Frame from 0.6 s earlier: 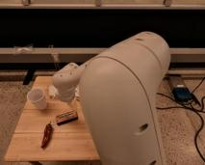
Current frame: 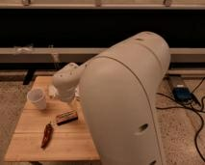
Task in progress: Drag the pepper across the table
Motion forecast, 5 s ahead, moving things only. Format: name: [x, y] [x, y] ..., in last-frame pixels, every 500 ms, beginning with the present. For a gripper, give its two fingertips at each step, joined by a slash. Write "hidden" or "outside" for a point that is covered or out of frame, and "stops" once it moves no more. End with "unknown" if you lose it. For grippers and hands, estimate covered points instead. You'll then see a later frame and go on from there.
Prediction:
robot's right gripper: [72, 112]/[51, 104] [72, 112]/[51, 104] [73, 112]/[51, 104] [67, 115]/[44, 109] [56, 126]/[30, 125] [53, 135]/[27, 138] [56, 134]/[32, 136] [57, 132]/[35, 133] [51, 132]/[42, 132] [48, 132]/[47, 132] [52, 131]/[51, 130]

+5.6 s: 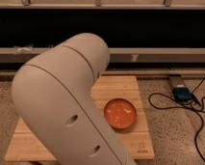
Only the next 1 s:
robot's right gripper: [62, 128]/[61, 128] [72, 130]/[69, 129] [85, 136]/[73, 126]

